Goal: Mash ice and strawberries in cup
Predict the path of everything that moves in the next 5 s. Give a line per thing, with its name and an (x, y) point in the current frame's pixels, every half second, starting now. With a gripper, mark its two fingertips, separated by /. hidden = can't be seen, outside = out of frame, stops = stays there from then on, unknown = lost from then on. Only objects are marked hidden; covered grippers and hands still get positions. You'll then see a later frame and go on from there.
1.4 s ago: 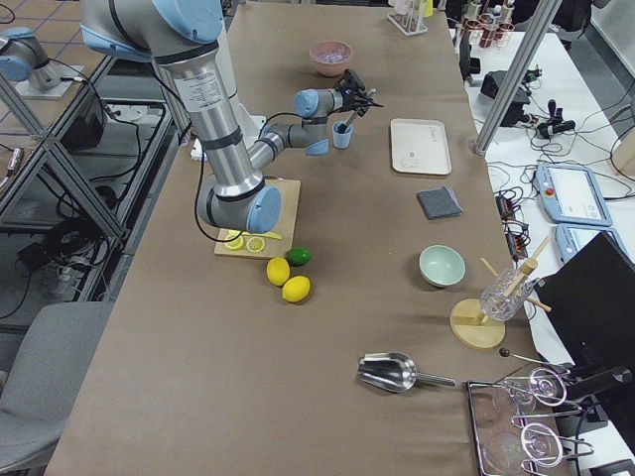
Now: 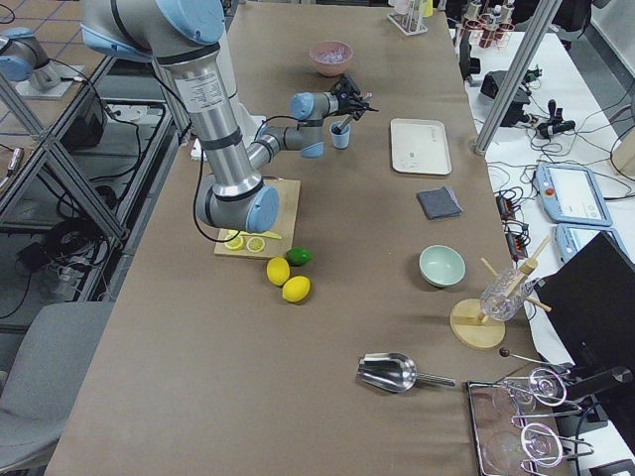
steel muddler with black tip: (353, 113) (359, 130) (364, 147) (369, 165) (366, 189) (362, 214) (358, 239) (357, 245) (357, 245) hidden hidden
robot's right gripper: (365, 102)/(368, 108) (371, 94)/(375, 99) (384, 95)/(388, 101) (387, 151)/(390, 158) (384, 205)/(384, 212) (382, 231)/(382, 238) (378, 243)/(377, 250) (383, 232)/(382, 252) (404, 234)/(404, 261) (416, 260)/(420, 292) (412, 295)/(416, 331)

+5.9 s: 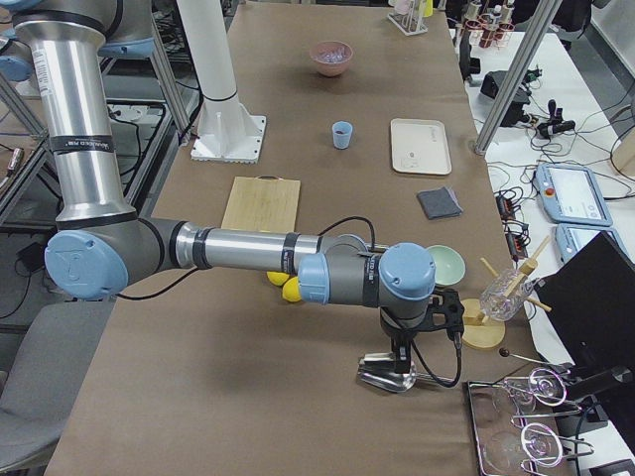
robot's right gripper: (398, 323)/(401, 364) (393, 326)/(394, 367) (389, 332)/(388, 373) (392, 331)/(393, 371) (392, 328)/(393, 368) (391, 328)/(392, 368) (387, 324)/(386, 363) (376, 314)/(373, 353) (373, 317)/(370, 355) (377, 326)/(374, 365) (376, 337)/(373, 377)

